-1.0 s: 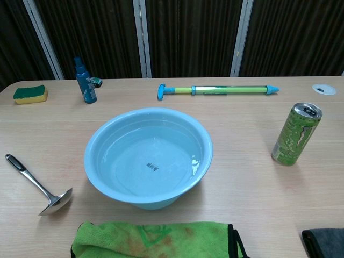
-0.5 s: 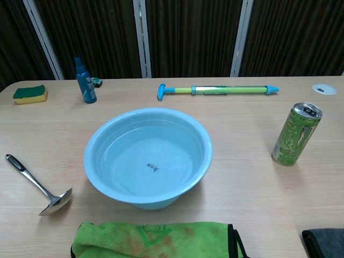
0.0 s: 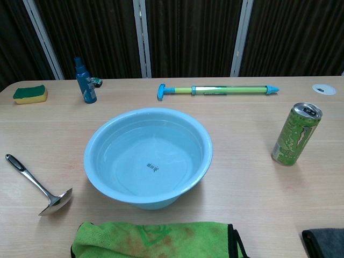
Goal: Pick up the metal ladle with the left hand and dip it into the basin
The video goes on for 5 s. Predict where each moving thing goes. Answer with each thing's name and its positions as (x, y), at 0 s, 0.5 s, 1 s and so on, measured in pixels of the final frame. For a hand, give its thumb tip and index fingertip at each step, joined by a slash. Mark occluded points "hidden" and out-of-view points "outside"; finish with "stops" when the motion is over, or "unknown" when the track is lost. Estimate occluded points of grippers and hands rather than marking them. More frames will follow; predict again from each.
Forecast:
metal ladle: (42, 188) (42, 188) (42, 188) (42, 188) (42, 188) (42, 188) (43, 186) (42, 185) (41, 187) (41, 192) (45, 221)
left robot hand: outside outside (6, 181)/(18, 166) (20, 186)/(32, 173) (27, 187)/(37, 176) (31, 185)/(34, 178) (30, 184)/(32, 179) (27, 181)/(29, 177) (19, 181)/(22, 176) (15, 183)/(17, 178) (15, 205)/(20, 199)

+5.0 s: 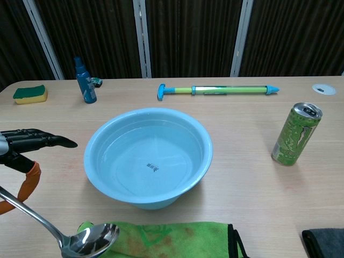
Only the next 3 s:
metal ladle: (45, 221) (67, 187) (100, 153) (98, 149) (105, 150) (106, 148) (98, 135)
left robot hand: (15, 205)/(20, 199) (43, 171)/(48, 167) (78, 136)/(82, 132) (78, 134)/(81, 131) (88, 140)/(91, 135) (88, 138)/(91, 133) (81, 119)/(84, 115)

